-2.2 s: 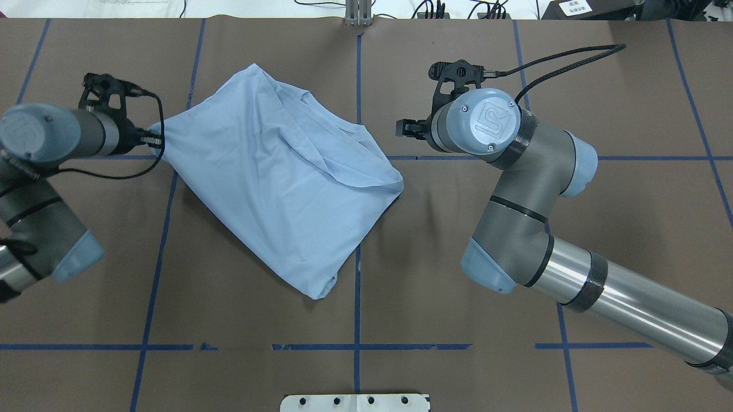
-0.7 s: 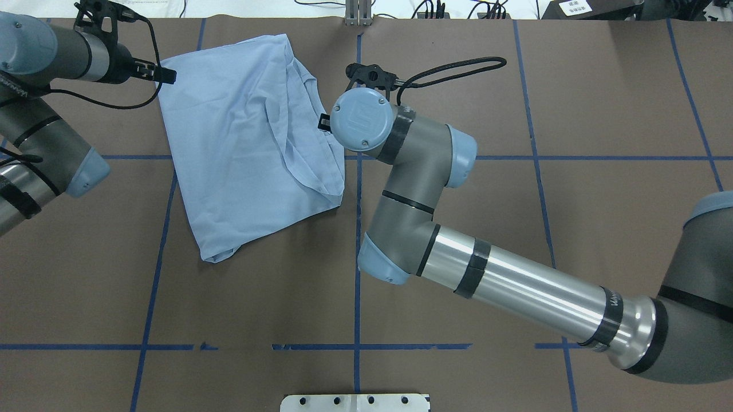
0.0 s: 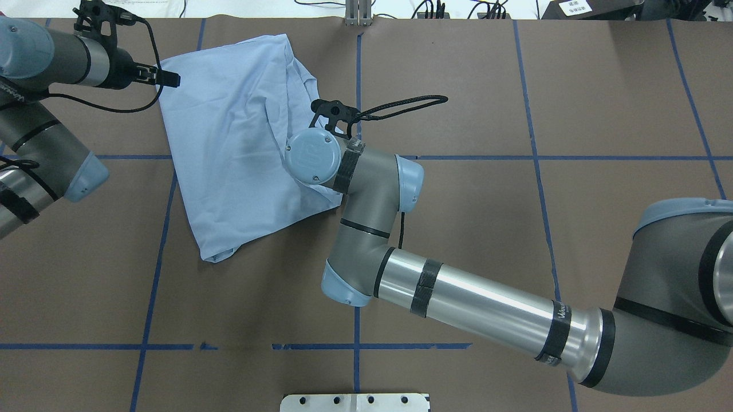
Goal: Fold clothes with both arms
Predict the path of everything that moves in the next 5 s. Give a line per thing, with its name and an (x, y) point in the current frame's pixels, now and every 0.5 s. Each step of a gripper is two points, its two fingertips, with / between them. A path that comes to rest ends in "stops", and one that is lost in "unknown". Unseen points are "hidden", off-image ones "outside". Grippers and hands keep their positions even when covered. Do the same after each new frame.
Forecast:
light blue shirt: (247, 147) (247, 147) (247, 147) (247, 147) (247, 147) (249, 148) (284, 170) (338, 214) (350, 228) stops
robot's right gripper: (318, 158)/(346, 164) (321, 164)/(347, 169) (324, 165)/(348, 171) (326, 166)/(347, 171) (335, 169)/(338, 169) (337, 168)/(338, 168) (373, 194)/(373, 194) (423, 270)/(424, 270) (423, 297)/(436, 298) (395, 309)/(433, 304) (391, 311)/(417, 301)

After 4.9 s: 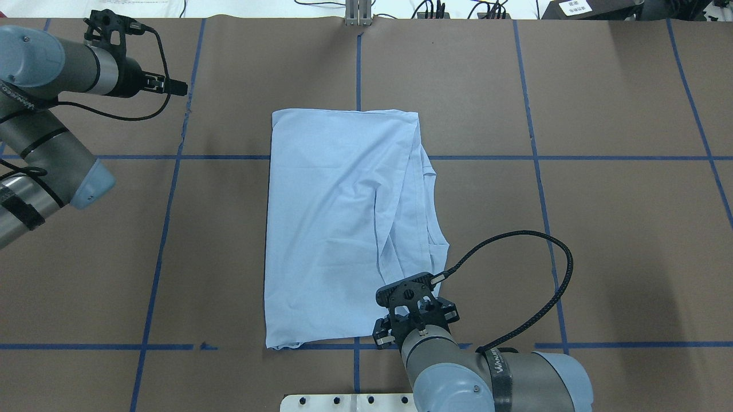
robot's left gripper: (149, 81)/(186, 90) (149, 82)/(186, 90) (149, 82)/(186, 91) (149, 82)/(186, 91) (149, 82)/(186, 91) (149, 82)/(186, 91) (150, 81)/(187, 90) (176, 99)/(213, 103) (213, 196)/(249, 192) (242, 287)/(277, 278) (269, 326)/(296, 317)
robot's right gripper: (391, 312)/(420, 301) (394, 312)/(415, 301) (401, 308)/(409, 304) (405, 301)/(405, 301) (429, 287)/(429, 287) (446, 320)/(446, 320) (428, 318)/(449, 318) (386, 275)/(432, 279) (389, 253)/(430, 268) (396, 246)/(436, 264) (397, 245)/(436, 263)

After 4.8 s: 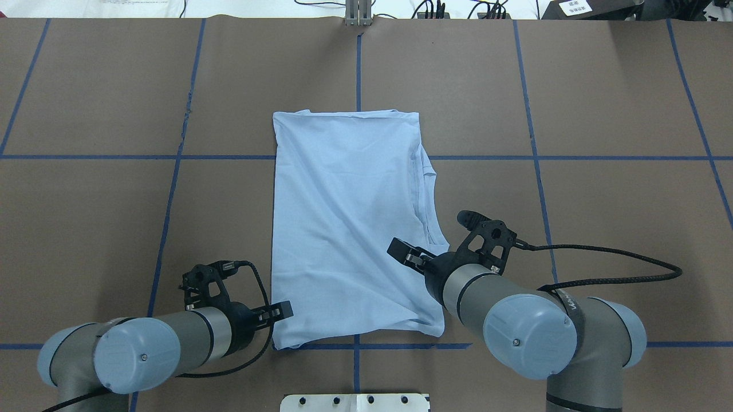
robot's left gripper: (263, 315)/(290, 307) (271, 331)/(298, 322) (276, 341)/(303, 333) (280, 341)/(303, 335) (292, 339)/(294, 339) stops
robot's right gripper: (397, 245)/(436, 263) (397, 245)/(437, 263) (398, 245)/(437, 264) (398, 246)/(437, 264) (402, 246)/(435, 268) (411, 267)/(435, 287) (410, 306)/(437, 326) (403, 318)/(431, 338) (396, 313)/(423, 332) (398, 308)/(420, 324) (407, 314)/(409, 316)

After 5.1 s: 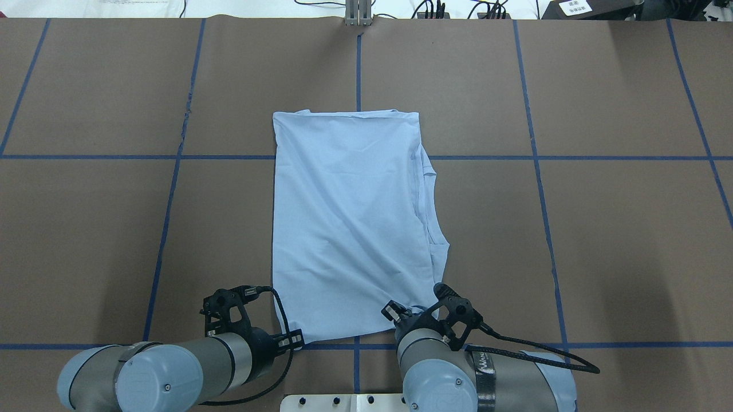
light blue shirt: (355, 227) (352, 248) (349, 266) (346, 249) (343, 231) (342, 226) (342, 217) (342, 210) stops
robot's left gripper: (296, 338)/(297, 338) (296, 342)/(297, 341) (275, 358)/(276, 358) (283, 289)/(284, 289) (278, 220)/(280, 219) (282, 193)/(284, 193) (280, 182)/(281, 182) (273, 167)/(274, 167) (266, 164)/(276, 163) (249, 163)/(288, 163) (247, 163)/(289, 163)
robot's right gripper: (406, 314)/(408, 316) (403, 309)/(405, 310) (416, 319)/(418, 321) (397, 264)/(400, 266) (384, 208)/(387, 210) (380, 192)/(382, 193) (380, 183)/(382, 184) (384, 174)/(386, 176) (377, 171)/(395, 181) (356, 188)/(397, 200) (372, 188)/(412, 195)

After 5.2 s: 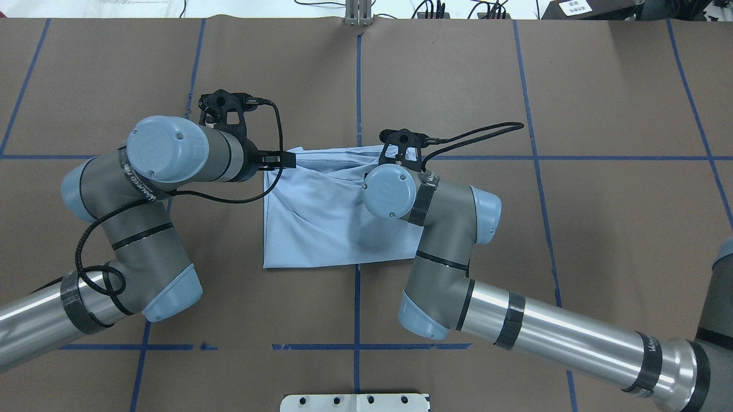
light blue shirt: (342, 207) (357, 195) (370, 184) (370, 184) (370, 184) (370, 184) (370, 184) (362, 178) (346, 167) (335, 159) (334, 159)
robot's left gripper: (246, 163)/(288, 163) (245, 164)/(287, 164) (254, 167)/(296, 164) (286, 154)/(309, 148) (294, 148)/(310, 143) (297, 149)/(313, 145) (302, 150)/(307, 148) (302, 141)/(302, 141) (274, 118)/(275, 118) (265, 110)/(266, 109) (212, 104)/(243, 107)
robot's right gripper: (385, 178)/(424, 184) (426, 133)/(465, 138) (406, 111)/(447, 118) (402, 112)/(444, 119) (404, 114)/(446, 121) (404, 114)/(446, 121) (405, 115)/(446, 122) (404, 114)/(445, 121) (404, 115)/(445, 122) (402, 115)/(444, 122) (424, 110)/(467, 113)

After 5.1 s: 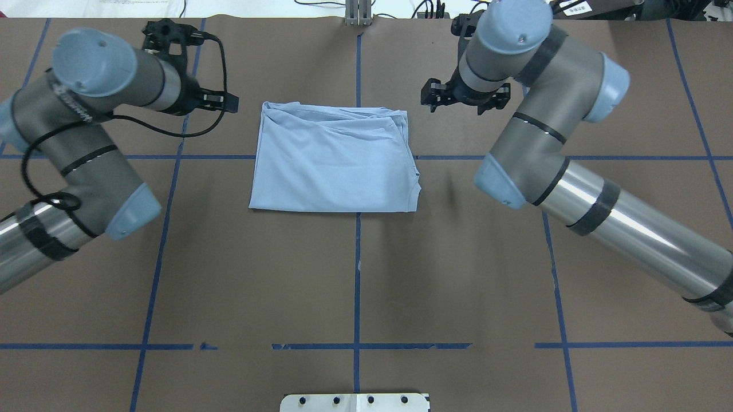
robot's left gripper: (199, 104)/(233, 108) (61, 99)/(106, 118) outside outside outside outside outside outside stops
robot's right gripper: (434, 108)/(477, 111) (545, 102)/(588, 97) (702, 126)/outside outside outside outside outside outside stops

